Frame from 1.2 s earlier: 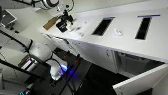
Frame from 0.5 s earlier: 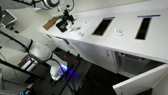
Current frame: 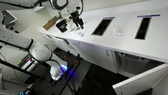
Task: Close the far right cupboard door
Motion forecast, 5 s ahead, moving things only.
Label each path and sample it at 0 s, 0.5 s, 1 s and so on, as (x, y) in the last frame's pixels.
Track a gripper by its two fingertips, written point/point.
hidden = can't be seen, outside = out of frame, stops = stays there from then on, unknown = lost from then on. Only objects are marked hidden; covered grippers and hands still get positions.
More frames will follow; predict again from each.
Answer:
white cupboard door: (139, 82) (139, 82) (139, 82) (139, 82) (139, 82) (139, 82) (139, 82) (138, 80) (136, 75) (137, 70) (137, 68)
gripper: (83, 28)/(78, 27) (97, 40)/(93, 35) (106, 53)/(105, 45) (107, 54)/(107, 46) (116, 68)/(120, 58) (127, 90)/(133, 84) (128, 90)/(128, 90) (128, 81)/(128, 81) (124, 67)/(124, 67) (124, 60)/(124, 60) (125, 59)/(125, 59)

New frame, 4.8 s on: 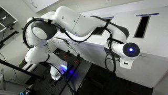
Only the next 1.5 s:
gripper: (125, 59)/(125, 58) (123, 61)/(123, 61) (115, 60)/(115, 60) (109, 56)/(109, 56)

